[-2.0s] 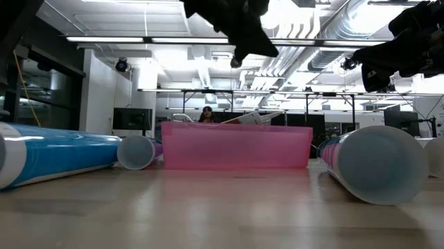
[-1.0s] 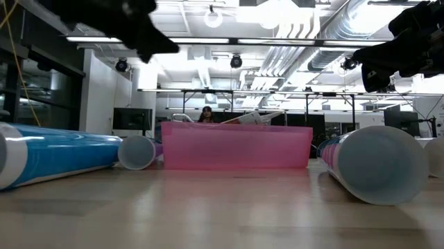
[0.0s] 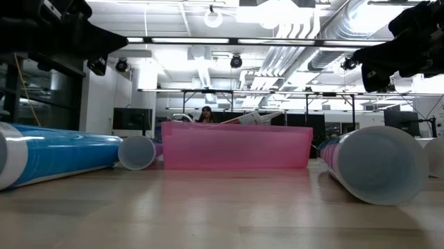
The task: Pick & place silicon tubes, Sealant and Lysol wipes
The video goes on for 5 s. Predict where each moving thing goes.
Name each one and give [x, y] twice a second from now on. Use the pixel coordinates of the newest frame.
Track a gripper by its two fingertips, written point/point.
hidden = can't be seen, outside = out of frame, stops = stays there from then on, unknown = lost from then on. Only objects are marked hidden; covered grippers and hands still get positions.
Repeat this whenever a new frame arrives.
robot's left gripper: [127, 39]/[127, 39] [121, 62]/[121, 62] [113, 78]/[113, 78] [110, 75]/[110, 75] stops
robot's right gripper: [355, 55]/[354, 56] [355, 55]/[354, 56] [355, 55]/[354, 56] [355, 55]/[354, 56] [355, 55]/[354, 56] [355, 55]/[354, 56] [355, 55]/[354, 56] [354, 57]/[353, 57] [351, 52]/[351, 53] [338, 46]/[338, 47] [347, 68]/[353, 74]

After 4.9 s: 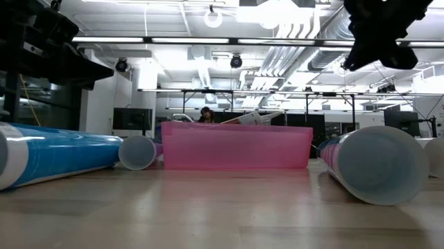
orange and white sealant tube: [382, 153] [382, 153] [382, 153] [382, 153] [382, 153] [382, 153] [373, 146] [362, 138] [352, 129] [311, 99] [275, 91]
robot's right gripper: [348, 66]/[351, 70] [342, 80]/[360, 93] [354, 108]/[375, 113] [350, 132]/[374, 133] [347, 147]/[371, 145] [345, 154]/[369, 153] [344, 167]/[369, 167] [343, 166]/[360, 165] [325, 133]/[341, 136] [300, 88]/[314, 95] [275, 76]/[285, 86]

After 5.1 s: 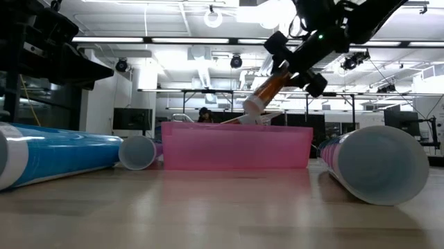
orange and white sealant tube: [268, 90] [255, 88] [248, 98] [246, 105] [244, 108] [228, 110] [221, 111] [220, 112] stops
robot's right gripper: [272, 76]/[282, 86] [260, 70]/[270, 79] [253, 80]/[263, 89] [253, 86]/[263, 94] [253, 91]/[262, 100] [237, 95]/[245, 105] [230, 95]/[238, 105] [227, 96]/[237, 107] [223, 96]/[235, 108] [221, 101]/[235, 111] [221, 100]/[236, 106]

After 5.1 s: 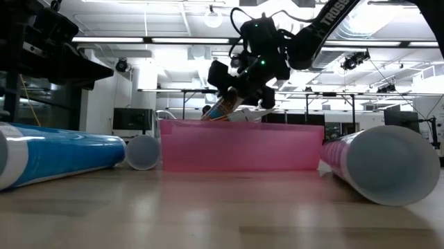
robot's right gripper: [221, 100]/[236, 106] [223, 108]/[238, 116] [219, 96]/[231, 108] [225, 88]/[238, 99] [238, 91]/[252, 101] [243, 78]/[257, 86] [244, 65]/[255, 75] [284, 75]/[289, 84] [324, 96]/[330, 102] [341, 119]/[344, 123] [352, 148]/[353, 148]

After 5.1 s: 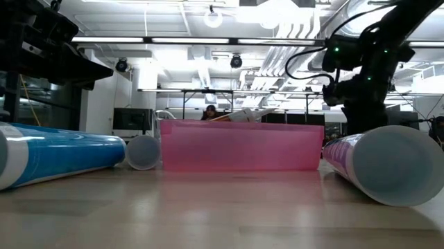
robot's right gripper: [349, 147]/[350, 148] [329, 127]/[329, 127] [331, 81]/[331, 81] [349, 46]/[349, 46] [362, 45]/[362, 45] [361, 48]/[361, 48] [359, 58]/[359, 58] stops

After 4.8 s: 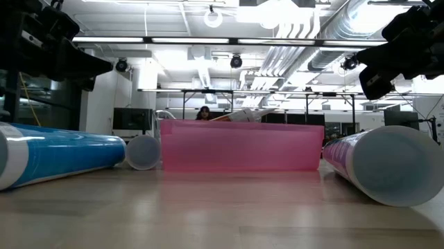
robot's left gripper: [110, 68]/[110, 68] [111, 74]/[111, 74] [107, 78]/[107, 78] [114, 80]/[114, 80] [107, 79]/[107, 79] [126, 66]/[126, 66] [107, 87]/[123, 83] [53, 116]/[104, 107] [40, 152]/[100, 143] outside/[72, 192] outside/[46, 197]

